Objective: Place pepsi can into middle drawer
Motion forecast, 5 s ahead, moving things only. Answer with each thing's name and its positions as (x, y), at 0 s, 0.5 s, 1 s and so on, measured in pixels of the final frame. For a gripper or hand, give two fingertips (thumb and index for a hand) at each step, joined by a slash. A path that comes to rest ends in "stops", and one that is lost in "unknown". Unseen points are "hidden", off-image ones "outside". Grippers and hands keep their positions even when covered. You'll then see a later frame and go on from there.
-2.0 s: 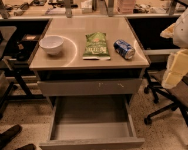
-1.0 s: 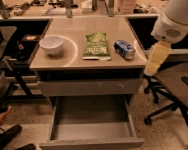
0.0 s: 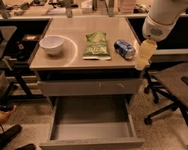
blue Pepsi can: (124, 49) (124, 49) (124, 49) (124, 49) (124, 49) (124, 49) (124, 49) (125, 48) (125, 48) (126, 48) (127, 47)
robot gripper with yellow fingers: (139, 68)/(144, 37) (134, 64)/(141, 36) (129, 60)/(137, 36) (121, 56)/(130, 35) (118, 55)/(129, 35) (119, 55)/(130, 38) (121, 58)/(134, 43) (123, 58)/(132, 45) (125, 57)/(131, 46) (126, 57)/(132, 46) (127, 56)/(134, 45)
human hand: (15, 106)/(6, 109) outside outside outside (7, 96)/(2, 101) (11, 99)/(3, 104) (7, 103)/(1, 107) outside outside outside outside

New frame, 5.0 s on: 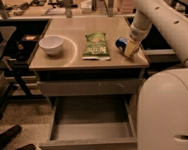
blue Pepsi can: (127, 47) (135, 49) (142, 56) (144, 58) (146, 59) (156, 67) (159, 73) (154, 82) (149, 92) (144, 100) (140, 104)
robot gripper with yellow fingers: (127, 56)/(134, 45) (134, 59)/(141, 48) (141, 67)/(148, 55) (143, 68)/(150, 56) (145, 70)/(152, 58) (154, 79)/(161, 66) (157, 86)/(165, 72) (152, 95)/(160, 82) (147, 105)/(155, 91) (142, 112)/(150, 99) (136, 115)/(145, 103)

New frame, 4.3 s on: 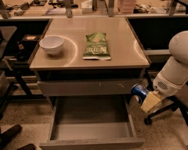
blue Pepsi can: (146, 98) (141, 103) (137, 107) (130, 112) (120, 118) (115, 120) (110, 122) (106, 122) (102, 124) (99, 125) (97, 125)
robot gripper with yellow fingers: (144, 111)/(152, 98) (138, 114)/(147, 102) (133, 117)/(142, 106) (126, 121)/(135, 111) (115, 127)/(125, 118) (111, 129)/(121, 120) (106, 131)/(116, 122) (101, 130)/(111, 121) (97, 131)/(108, 123) (94, 131)/(105, 124) (92, 130)/(102, 123)

